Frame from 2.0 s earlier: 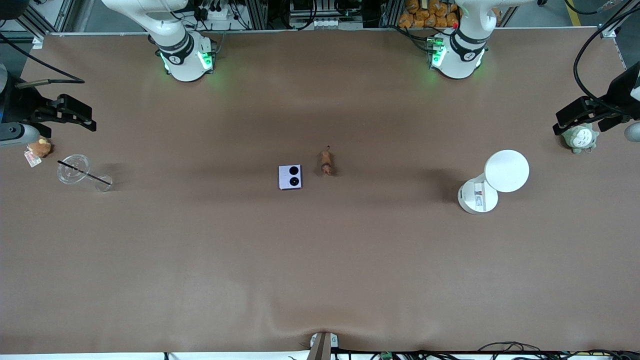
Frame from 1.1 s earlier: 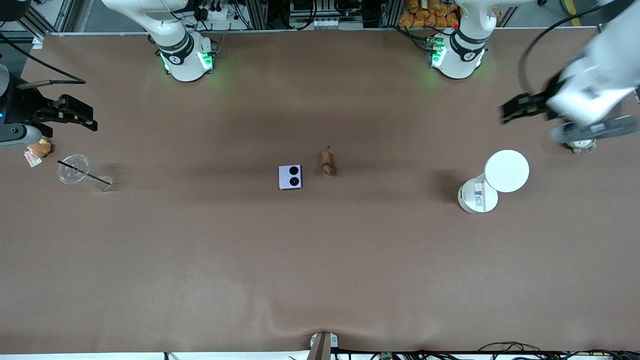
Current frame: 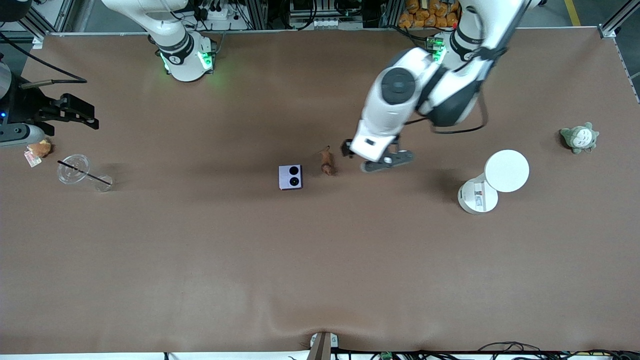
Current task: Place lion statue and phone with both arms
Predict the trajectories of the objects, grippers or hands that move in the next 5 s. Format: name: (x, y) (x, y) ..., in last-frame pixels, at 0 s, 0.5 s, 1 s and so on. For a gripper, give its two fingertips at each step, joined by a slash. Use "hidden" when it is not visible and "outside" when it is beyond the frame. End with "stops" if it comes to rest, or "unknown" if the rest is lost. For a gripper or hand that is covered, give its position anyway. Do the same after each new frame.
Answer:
robot's left gripper: (351, 156)/(380, 148) (319, 160)/(343, 151) (317, 168)/(335, 162) (328, 177)/(338, 174) (380, 204)/(391, 202) (418, 209)/(429, 208) (425, 206)/(436, 206) (430, 201)/(441, 201) (439, 203)/(450, 204) (435, 203)/(453, 205) (430, 205)/(458, 207)
robot's right gripper: (56, 131)/(96, 125) (57, 130)/(97, 124) (57, 130)/(98, 124) (59, 132)/(99, 125) (81, 142)/(118, 135) (157, 149)/(188, 141) (232, 162)/(260, 156) (264, 173)/(290, 168) (278, 177)/(303, 172) stops

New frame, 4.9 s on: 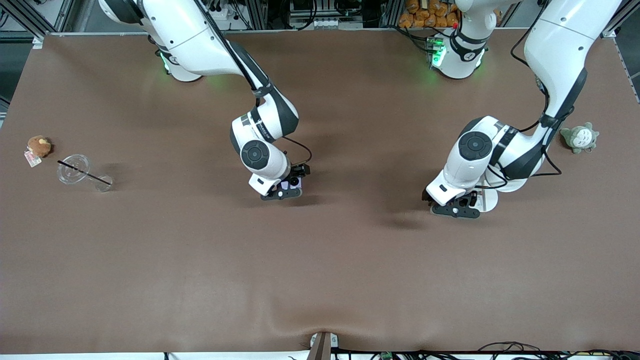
lavender folded phone: (290, 177) (290, 177) (288, 177) (247, 174) (174, 182) (139, 189) (129, 192) (141, 183) stops
robot's left gripper: (431, 204)/(459, 207) (429, 203)/(459, 204) (448, 204)/(484, 202) (462, 197)/(502, 192) (488, 182)/(529, 176) (524, 130)/(565, 125) (538, 99)/(579, 93) (530, 94)/(571, 90) (534, 101)/(576, 98) stops
robot's right gripper: (279, 177)/(303, 174) (279, 176)/(303, 173) (276, 175)/(297, 173) (233, 170)/(256, 170) (160, 178)/(184, 178) (122, 185)/(145, 185) (119, 189)/(141, 187) (131, 180)/(151, 180) (128, 179)/(151, 178) (104, 197)/(131, 195) (65, 217)/(98, 213)

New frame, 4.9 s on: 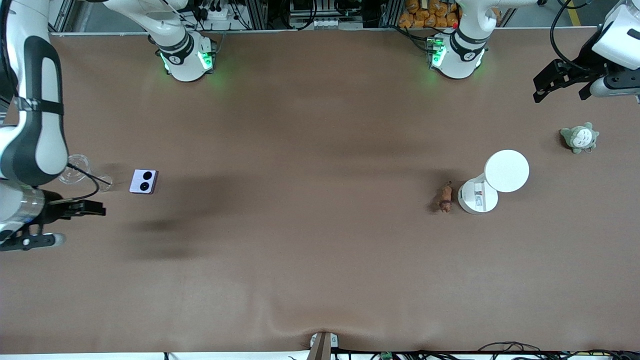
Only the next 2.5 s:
robot's right gripper: (71, 215)/(103, 212) (46, 207)/(84, 201) outside/(43, 136) (6, 110)/(53, 106) (6, 123)/(53, 119) (10, 124)/(56, 120)

